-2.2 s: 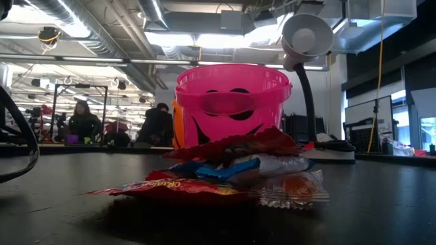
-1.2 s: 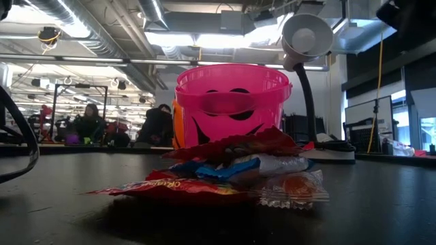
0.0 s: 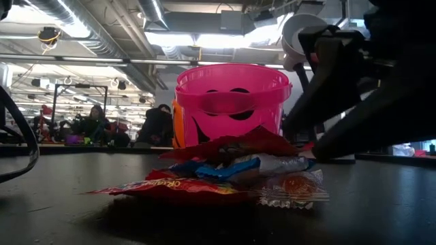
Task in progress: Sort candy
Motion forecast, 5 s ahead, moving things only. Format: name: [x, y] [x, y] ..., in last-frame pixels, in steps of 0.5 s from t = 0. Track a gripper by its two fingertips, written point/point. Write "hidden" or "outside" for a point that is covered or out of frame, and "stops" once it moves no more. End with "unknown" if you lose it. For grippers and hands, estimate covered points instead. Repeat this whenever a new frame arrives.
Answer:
red candy packet: [233, 145] [232, 139] [235, 137] [265, 75] [260, 41] [224, 50] hidden hidden hidden hidden hidden
white and blue candy bar: [258, 167] [259, 163] [246, 161] [243, 164] stops
black robot gripper: [285, 131]/[315, 154] [283, 146]/[311, 184] [286, 151]/[297, 169] outside outside [221, 48]/[223, 50] [222, 53]/[226, 56] outside outside outside outside

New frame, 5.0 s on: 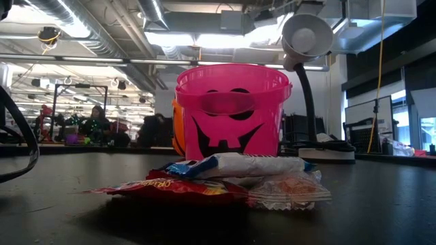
small pink wrapped candy: hidden hidden hidden [279, 3] [248, 25] hidden hidden hidden hidden hidden hidden

